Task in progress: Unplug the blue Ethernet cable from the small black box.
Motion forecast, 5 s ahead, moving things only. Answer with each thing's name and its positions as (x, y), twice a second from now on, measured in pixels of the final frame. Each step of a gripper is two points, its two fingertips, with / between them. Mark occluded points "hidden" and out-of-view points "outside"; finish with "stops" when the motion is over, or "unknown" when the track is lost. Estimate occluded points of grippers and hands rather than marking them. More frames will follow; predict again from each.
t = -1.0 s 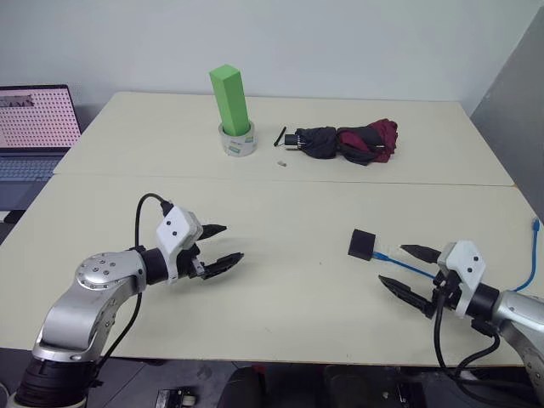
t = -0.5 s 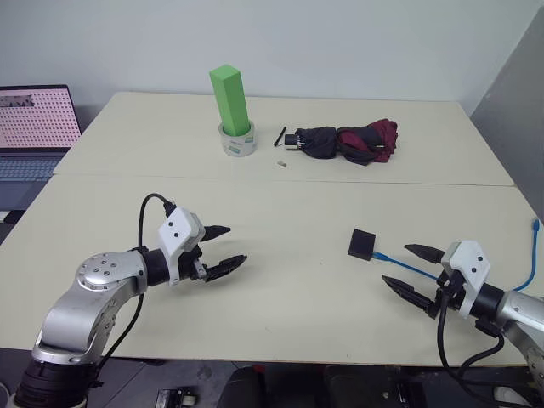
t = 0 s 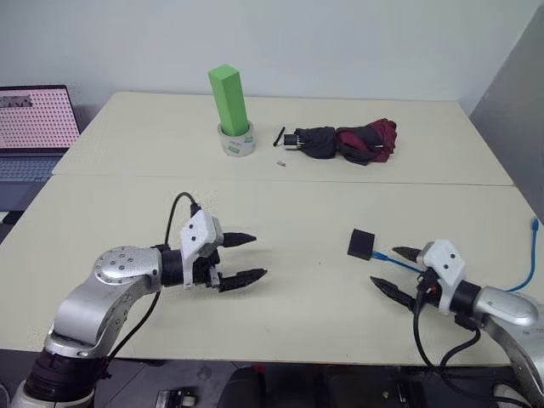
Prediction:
small black box: (362, 245) (362, 245) (360, 245) (322, 227) (297, 233) (294, 232) (292, 238) (292, 237) (293, 238) (289, 243) (288, 248)
blue Ethernet cable: (475, 274) (475, 274) (473, 275) (439, 250) (415, 246) (413, 246) (410, 250) (407, 252) (407, 252) (405, 257) (405, 261)
left gripper: (257, 239)/(268, 271) (274, 253)/(279, 291) (277, 253)/(284, 289) (286, 229)/(298, 249) (298, 226)/(303, 237) (297, 225)/(299, 233) (296, 234)/(298, 240) (294, 232)/(295, 240) (296, 232)/(297, 240) (293, 238)/(292, 247) (293, 243)/(292, 252)
right gripper: (392, 248)/(370, 276) (383, 249)/(370, 274) (373, 252)/(370, 258) (337, 229)/(337, 236) (312, 231)/(314, 240) (309, 230)/(311, 240) (321, 224)/(319, 256) (312, 232)/(308, 254) (309, 238)/(307, 252) (308, 248)/(304, 256) (308, 250)/(306, 264)

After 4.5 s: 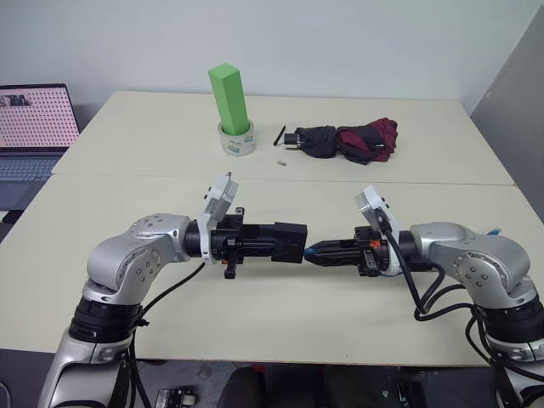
small black box: (289, 243) (288, 248) (287, 253) (287, 254) (287, 254) (288, 256) (286, 257) (279, 256) (268, 236) (229, 203) (218, 204)
blue Ethernet cable: (405, 257) (405, 261) (405, 265) (405, 265) (405, 265) (406, 266) (408, 266) (419, 261) (435, 249) stops
left gripper: (293, 238)/(292, 247) (293, 243)/(292, 252) (292, 249)/(292, 258) (292, 250)/(292, 259) (293, 250)/(292, 260) (293, 252)/(293, 261) (292, 254)/(291, 262) (284, 253)/(283, 262) (271, 233)/(273, 240) (228, 199)/(238, 206) (213, 203)/(230, 211)
right gripper: (308, 248)/(304, 256) (308, 250)/(306, 264) (309, 252)/(308, 271) (307, 249)/(305, 268) (304, 251)/(303, 269) (305, 256)/(304, 268) (310, 258)/(309, 266) (330, 244)/(328, 251) (349, 207)/(343, 218) (326, 207)/(314, 241) (319, 207)/(306, 242)

